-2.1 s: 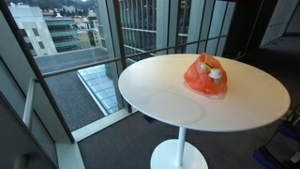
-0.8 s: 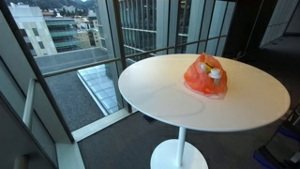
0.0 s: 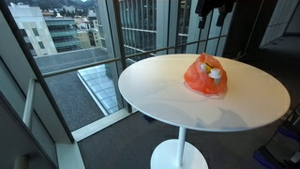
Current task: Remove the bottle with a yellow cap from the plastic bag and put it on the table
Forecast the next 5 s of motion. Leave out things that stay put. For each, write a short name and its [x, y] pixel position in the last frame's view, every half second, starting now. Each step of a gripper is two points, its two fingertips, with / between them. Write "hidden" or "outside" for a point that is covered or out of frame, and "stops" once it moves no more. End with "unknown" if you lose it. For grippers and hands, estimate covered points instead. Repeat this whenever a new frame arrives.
gripper: [219, 27]/[202, 29] [223, 32]/[205, 34] [225, 35]/[206, 37] [231, 40]/[213, 42] [231, 50]/[213, 53] [232, 55]/[215, 58] [230, 56]/[213, 59] [224, 60]/[207, 63] [221, 63]/[205, 65] [219, 63]/[203, 65] [217, 66]/[201, 68]

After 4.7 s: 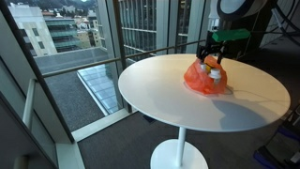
dark bottle with yellow cap: [210, 69] [210, 69] [210, 69] [209, 69] [209, 67] [210, 60] [211, 54] [214, 48] [222, 46] [228, 50] [230, 58]
gripper: [218, 64]/[202, 66] [216, 66]/[200, 68] [216, 68]/[200, 70] [213, 70]/[203, 72] [212, 68]/[203, 69] [210, 64]/[201, 64] [210, 57]/[201, 57] [218, 50]/[209, 50] [229, 46]/[219, 47] [232, 50]/[222, 50] [235, 60]/[225, 60]

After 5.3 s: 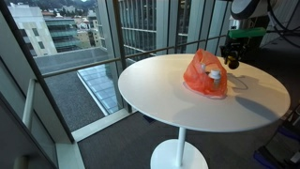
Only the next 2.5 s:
dark bottle with yellow cap: [232, 62] [231, 68] [230, 73] stops
gripper: [236, 64]/[226, 64] [232, 70]/[223, 70] [232, 74]/[224, 74] [235, 69]/[220, 71] [234, 56]/[218, 57] [231, 46]/[215, 48]

